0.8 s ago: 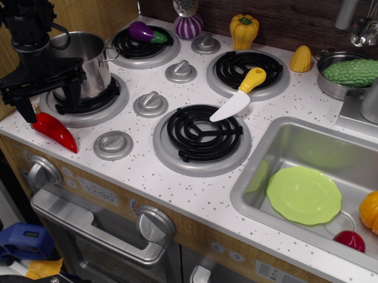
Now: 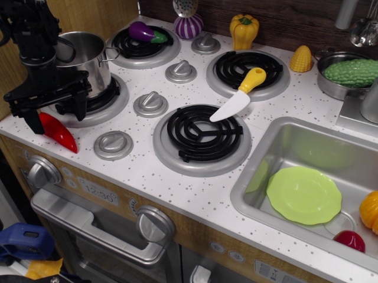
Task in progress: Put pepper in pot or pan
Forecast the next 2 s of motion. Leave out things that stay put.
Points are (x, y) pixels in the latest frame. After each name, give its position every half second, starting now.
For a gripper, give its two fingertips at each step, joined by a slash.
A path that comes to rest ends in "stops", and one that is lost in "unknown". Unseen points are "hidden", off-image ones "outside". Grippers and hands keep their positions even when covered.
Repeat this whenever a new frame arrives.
red chili pepper: (53, 129) (54, 130) (53, 129) (46, 92) (52, 44)
black robot gripper: (40, 133)/(81, 120) (42, 144)/(75, 131) (42, 144)/(70, 133) (32, 103)/(63, 96) (39, 53)/(69, 50)

